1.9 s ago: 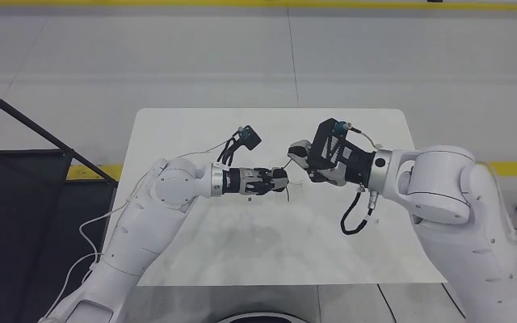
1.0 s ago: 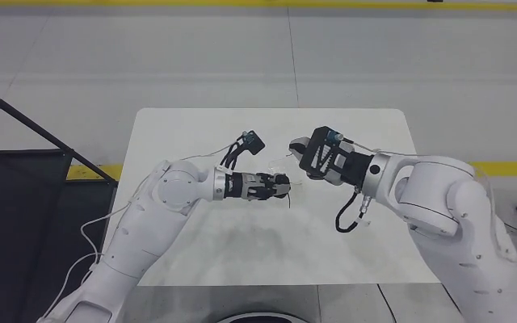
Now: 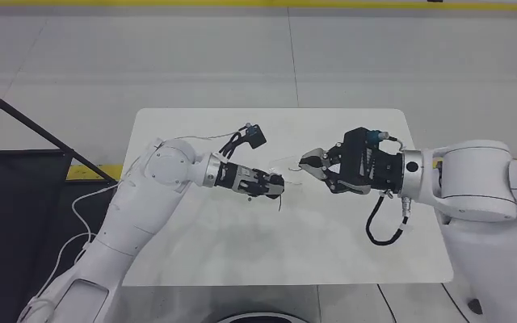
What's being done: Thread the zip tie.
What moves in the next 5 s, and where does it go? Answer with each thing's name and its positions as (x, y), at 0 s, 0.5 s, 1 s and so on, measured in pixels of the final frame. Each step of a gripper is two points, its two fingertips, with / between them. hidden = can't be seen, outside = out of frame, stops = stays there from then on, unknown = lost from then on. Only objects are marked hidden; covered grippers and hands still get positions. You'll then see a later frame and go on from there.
robot's right gripper: (298, 165)/(298, 165) (293, 174)/(293, 173) (287, 177)/(288, 176) (286, 174)/(286, 174) (287, 175)/(287, 174) (288, 170)/(288, 170) (289, 160)/(289, 159) (290, 156)/(290, 155) (291, 154)/(291, 154) (291, 152)/(292, 151) (289, 162)/(290, 162)

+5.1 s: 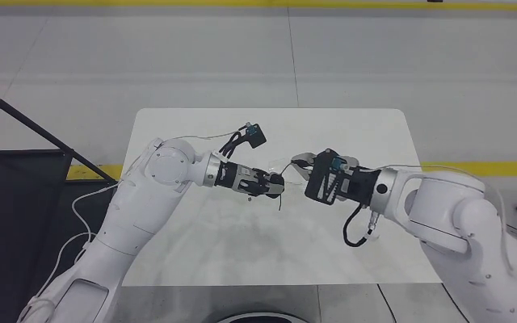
robot's right gripper: (290, 163)/(291, 162) (284, 185)/(284, 185) (282, 200)/(282, 200) (284, 188)/(284, 187) (288, 170)/(289, 169) (296, 158)/(296, 157) (286, 172)/(286, 172) (280, 185)/(280, 184) (279, 189)/(279, 189) (290, 169)/(290, 168) (292, 165)/(292, 164)

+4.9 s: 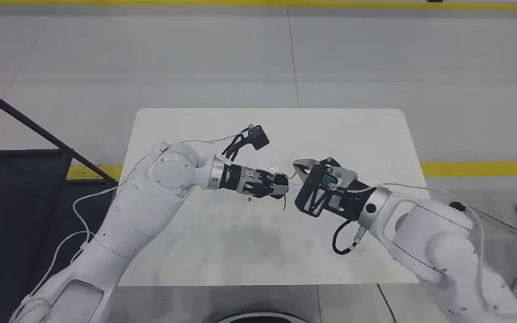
black zip tie: (288, 187) (287, 187) (285, 184) (286, 177) (287, 172) (288, 173) (290, 175) (289, 175) (290, 173) (295, 171) (298, 174)
robot's left gripper: (290, 189)/(290, 189) (290, 188)/(290, 189) (290, 184)/(290, 184) (289, 175)/(289, 175) (290, 169)/(290, 169) (292, 171)/(292, 171) (295, 174)/(295, 175) (294, 175)/(294, 175) (293, 174)/(293, 175) (277, 162)/(284, 184) (265, 158)/(257, 161)
robot's right gripper: (293, 164)/(293, 164) (293, 163)/(293, 163) (284, 173)/(284, 173) (289, 198)/(314, 145) (303, 215)/(323, 162) (295, 213)/(318, 170) (287, 202)/(300, 181) (282, 197)/(291, 182) (286, 189)/(286, 188) (295, 179)/(295, 179) (296, 193)/(297, 193)

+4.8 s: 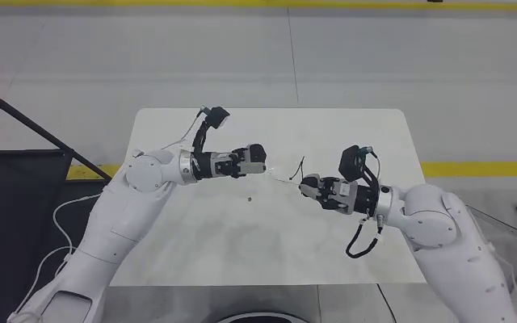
black zip tie: (300, 171) (295, 179) (291, 187) (287, 193) (286, 192) (287, 188) (285, 184) (286, 180) (288, 177) (290, 175) (292, 174)
robot's left gripper: (264, 153)/(263, 169) (264, 159)/(257, 159) (276, 165)/(269, 157) (290, 168)/(288, 164) (292, 171)/(291, 168) (291, 170)/(291, 169) (287, 166)/(287, 166) (279, 162)/(279, 162) (273, 160)/(273, 160) (267, 159)/(267, 159) (265, 160)/(265, 160)
robot's right gripper: (298, 186)/(298, 186) (296, 195)/(296, 194) (290, 202)/(290, 202) (286, 205)/(286, 204) (286, 202)/(286, 201) (286, 200)/(286, 200) (288, 199)/(288, 198) (296, 198)/(296, 198) (304, 200)/(304, 199) (312, 199)/(312, 198) (315, 198)/(315, 198)

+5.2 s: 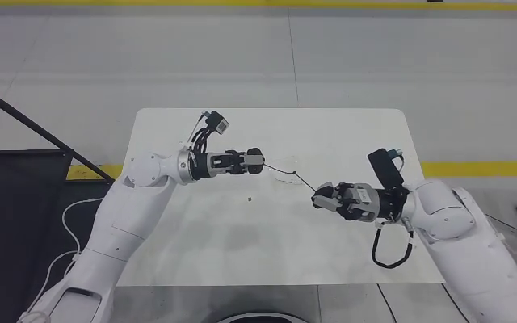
black zip tie: (292, 174) (289, 170) (283, 164) (285, 171) hidden hidden hidden hidden (290, 175) stops
robot's left gripper: (266, 159)/(265, 158) (241, 150)/(232, 141) (229, 153)/(218, 142) (227, 152)/(219, 139) (222, 153)/(213, 141) (224, 153)/(216, 141) (223, 153)/(215, 141) (223, 153)/(215, 141) (224, 152)/(216, 140) stops
robot's right gripper: (311, 198)/(311, 198) (299, 193)/(299, 193) (295, 186)/(295, 185) (303, 189)/(304, 188) (304, 186)/(305, 185) (305, 187)/(305, 187) (303, 188)/(305, 184) (298, 185)/(301, 179) (285, 179)/(306, 152) (293, 179)/(325, 136) (303, 184)/(336, 138)

